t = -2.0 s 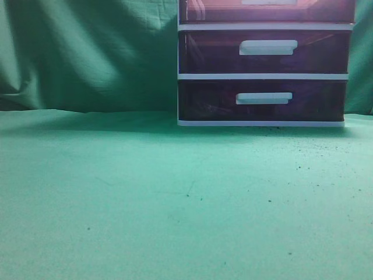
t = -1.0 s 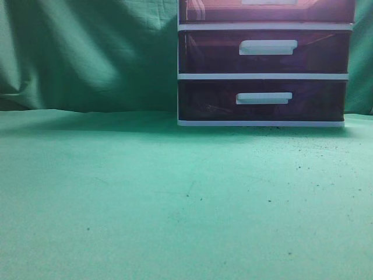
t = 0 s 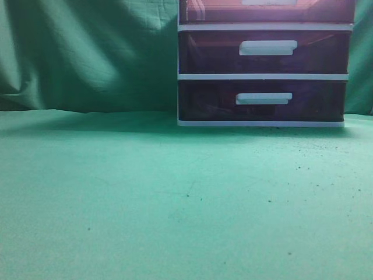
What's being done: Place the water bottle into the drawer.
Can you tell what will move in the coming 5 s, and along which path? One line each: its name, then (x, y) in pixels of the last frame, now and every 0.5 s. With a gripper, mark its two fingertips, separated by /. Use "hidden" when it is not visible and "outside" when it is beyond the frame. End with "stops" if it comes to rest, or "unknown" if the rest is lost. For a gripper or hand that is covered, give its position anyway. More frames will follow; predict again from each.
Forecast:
clear plastic water bottle: hidden hidden hidden hidden hidden hidden hidden hidden (12, 1) (11, 2) (10, 8)

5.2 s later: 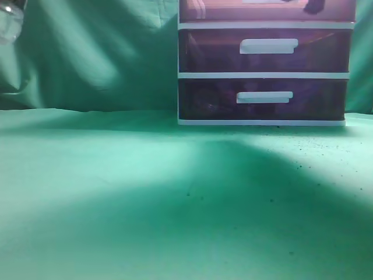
clear plastic water bottle: (10, 12) (13, 15) (16, 13) (21, 11) hidden hidden hidden (208, 3) (220, 4) (232, 5) (265, 5)
translucent purple drawer with white handle: (267, 8) (267, 8) (274, 6) (278, 3) (275, 4) stops
right gripper: (284, 0)/(310, 12) (272, 6)/(297, 26) (304, 1)/(325, 16) (342, 0)/(360, 9) (340, 0)/(360, 13) (339, 0)/(359, 13) stops

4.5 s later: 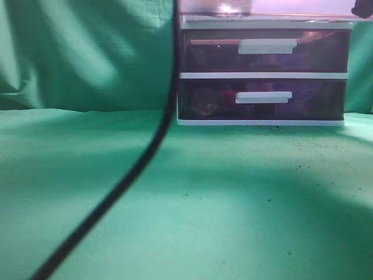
clear plastic water bottle: (231, 5) (263, 5) (284, 6) (276, 8) (263, 10) (257, 12) stops
translucent purple drawer with white handle: (274, 5) (274, 5) (273, 5) (270, 6) (269, 8) (266, 8) stops
right gripper: (337, 0)/(357, 15) (337, 0)/(357, 15) (334, 0)/(355, 14) (312, 1)/(336, 16) (273, 2)/(305, 22) (270, 3)/(301, 24) (264, 14)/(292, 24) (266, 8)/(295, 9) outside outside outside

